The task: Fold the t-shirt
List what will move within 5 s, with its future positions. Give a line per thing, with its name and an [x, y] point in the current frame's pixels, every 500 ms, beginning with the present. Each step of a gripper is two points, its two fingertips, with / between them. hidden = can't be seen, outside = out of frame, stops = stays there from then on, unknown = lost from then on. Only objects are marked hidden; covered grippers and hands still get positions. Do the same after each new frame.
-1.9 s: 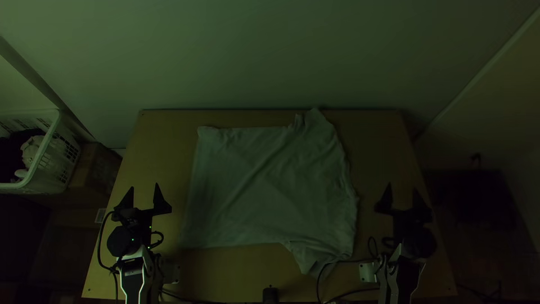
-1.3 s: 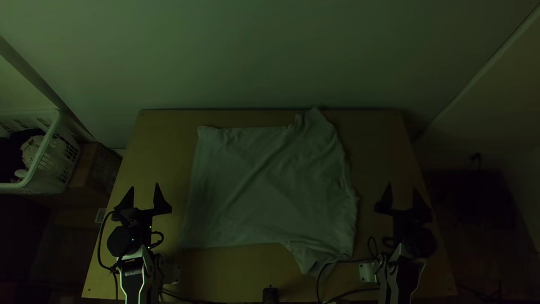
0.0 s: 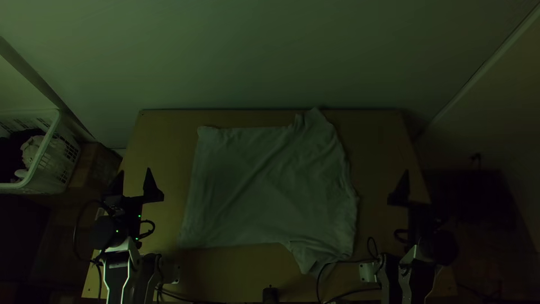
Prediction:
robot's left gripper: [124, 169]/[154, 166] [122, 136]/[152, 134] [143, 115]/[170, 114] [164, 112]/[187, 111] [176, 119]/[197, 117] [180, 123]/[200, 121] [181, 124]/[201, 121] [189, 125]/[208, 123] [190, 131]/[209, 129] [190, 131]/[209, 129] [184, 133]/[203, 130]
robot's right gripper: [405, 168]/[436, 173] [408, 131]/[441, 135] [380, 104]/[409, 106] [349, 101]/[373, 104] [333, 110]/[353, 116] [326, 123]/[345, 128] [323, 129]/[341, 134] [320, 128]/[338, 133] [320, 127]/[338, 131] [321, 130]/[340, 134] [330, 129]/[349, 134]

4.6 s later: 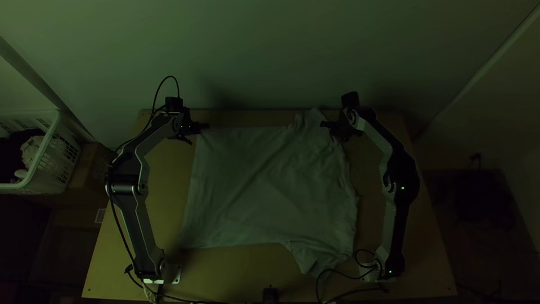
light grey t-shirt: [275, 189] [275, 190] [275, 190] [275, 195] [275, 198] stops
robot's left gripper: [188, 130]/[207, 128] [183, 132]/[203, 130] [176, 131]/[197, 128] [185, 141]/[185, 141] [185, 153]/[185, 153] [191, 166]/[191, 166] [184, 175]/[201, 173] [174, 173]/[196, 171] [165, 181]/[189, 182] [160, 209]/[185, 209] [161, 226]/[185, 227]
robot's right gripper: [323, 131]/[341, 135] [331, 128]/[350, 134] [335, 127]/[355, 132] [338, 137]/[358, 142] [337, 152]/[358, 156] [337, 162]/[358, 167] [337, 166]/[357, 170] [343, 156]/[365, 161] [353, 166]/[377, 171] [354, 198]/[379, 205] [350, 227]/[374, 235]

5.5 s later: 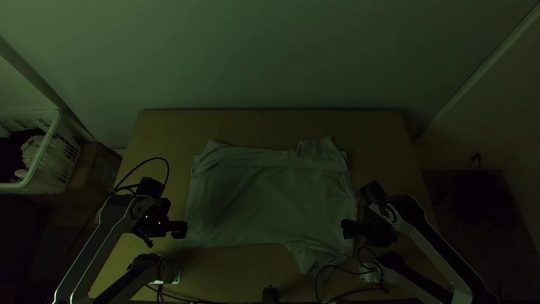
light grey t-shirt: [275, 200] [275, 200] [275, 200] [275, 200] [275, 199] [276, 194] [278, 185] [278, 177] [279, 172] [279, 169] [278, 167]
robot's left gripper: [162, 235]/[186, 236] [165, 238]/[189, 240] [165, 238]/[189, 241] [166, 239]/[190, 244] [168, 238]/[191, 245] [165, 225]/[188, 229] [167, 198]/[190, 202] [171, 176]/[194, 179] [185, 160]/[185, 160] [183, 149]/[201, 150] [196, 146]/[196, 146]
robot's right gripper: [341, 236]/[365, 243] [334, 236]/[357, 240] [334, 239]/[357, 242] [333, 238]/[356, 241] [334, 233]/[357, 236] [340, 222]/[363, 226] [340, 208]/[363, 212] [340, 186]/[364, 190] [337, 169]/[360, 173] [336, 155]/[357, 160] [332, 153]/[353, 158]

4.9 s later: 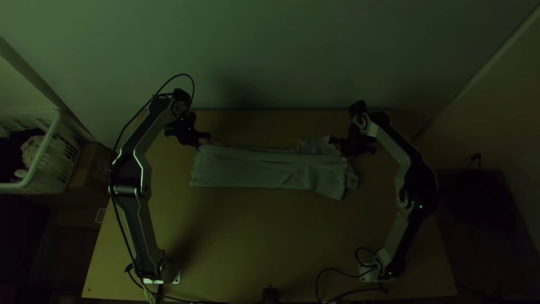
light grey t-shirt: [278, 167] [278, 166] [278, 166] [278, 166] [278, 166] [278, 166] [279, 166] [271, 166] [251, 165] [235, 166] [239, 164]
robot's left gripper: [195, 146]/[195, 146] [186, 147]/[206, 149] [188, 146]/[207, 145] [185, 156]/[200, 151] [188, 164]/[200, 159] [192, 166]/[204, 161] [211, 166]/[224, 164] [211, 164]/[227, 163] [181, 161]/[198, 157] [156, 162]/[177, 161] [174, 141]/[197, 145]
robot's right gripper: [332, 153]/[353, 158] [334, 154]/[355, 156] [339, 148]/[361, 151] [348, 132]/[372, 136] [363, 111]/[389, 118] [385, 93]/[410, 105] [391, 91]/[416, 104] [392, 95]/[417, 108] [384, 107]/[409, 119] [375, 111]/[399, 122] [374, 111]/[398, 122]

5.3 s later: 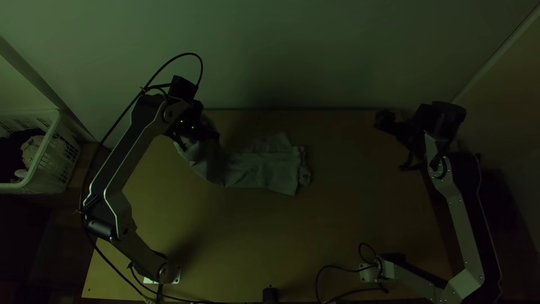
light grey t-shirt: [246, 163] [259, 164] [266, 165] [269, 165] stops
robot's left gripper: [192, 133]/[216, 140] [229, 135]/[252, 144] [257, 143]/[279, 152] [272, 148]/[293, 157] [291, 147]/[311, 159] [270, 121]/[293, 130] [209, 91]/[236, 95] [152, 111]/[183, 113] [117, 158]/[149, 155] [128, 179]/[157, 176] [140, 186]/[167, 183]
robot's right gripper: [374, 111]/[398, 121] [373, 114]/[396, 125] [371, 118]/[395, 128] [370, 121]/[393, 131] [369, 124]/[392, 134] [364, 119]/[387, 126] [366, 112]/[393, 114] [399, 115]/[433, 115] [408, 148]/[443, 147] [384, 173]/[415, 172] [365, 184]/[391, 183]

